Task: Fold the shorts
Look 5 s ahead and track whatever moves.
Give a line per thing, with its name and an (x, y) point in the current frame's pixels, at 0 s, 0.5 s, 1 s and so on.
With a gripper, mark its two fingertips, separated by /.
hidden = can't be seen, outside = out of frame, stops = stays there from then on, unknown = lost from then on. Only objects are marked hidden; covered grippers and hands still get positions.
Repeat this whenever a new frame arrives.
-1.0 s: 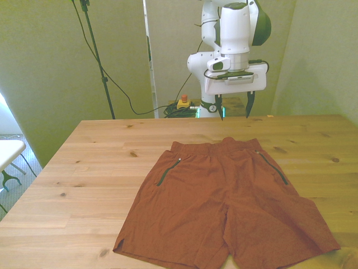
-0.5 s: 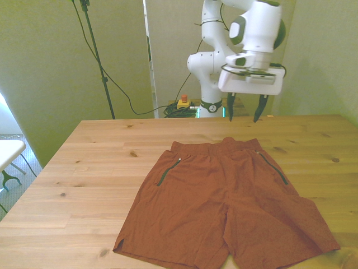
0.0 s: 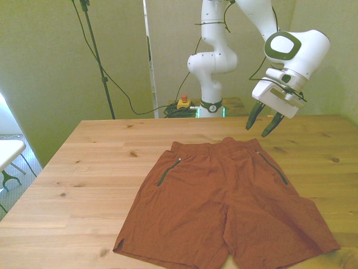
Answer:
rust-orange shorts: (222, 208) (222, 208) (222, 208) (221, 208) (221, 208) (217, 205) (213, 201) (209, 199) (205, 203) stops
gripper: (249, 128)/(263, 134) (248, 133)/(261, 140) (240, 136)/(254, 143) (241, 139)/(251, 144) (243, 141)/(246, 143) (246, 130)/(246, 130) (234, 109)/(234, 109) (194, 125)/(194, 125) (183, 139)/(183, 139) (175, 135)/(184, 137) (186, 108)/(206, 112)

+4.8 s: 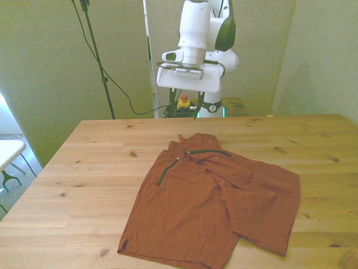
rust-orange shorts: (205, 203) (205, 203) (205, 203) (205, 203) (205, 203) (205, 203) (205, 203) (206, 202) (202, 202) (191, 205) (185, 206)
gripper: (175, 117)/(191, 119) (224, 115)/(244, 124) (275, 149)/(284, 156) (290, 163)/(296, 168) (275, 172)/(283, 178) (284, 179)/(291, 183) (287, 184)/(290, 186) (289, 183)/(290, 183) (274, 163)/(274, 163) (197, 157)/(197, 157) (158, 174)/(158, 174)

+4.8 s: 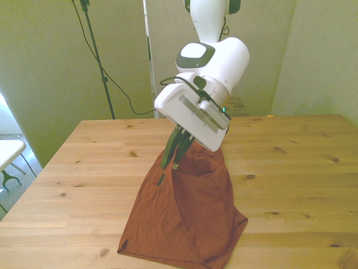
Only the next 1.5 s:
gripper: (167, 165)/(167, 165) (142, 176)/(142, 176) (123, 175)/(134, 180) (183, 128)/(204, 130)

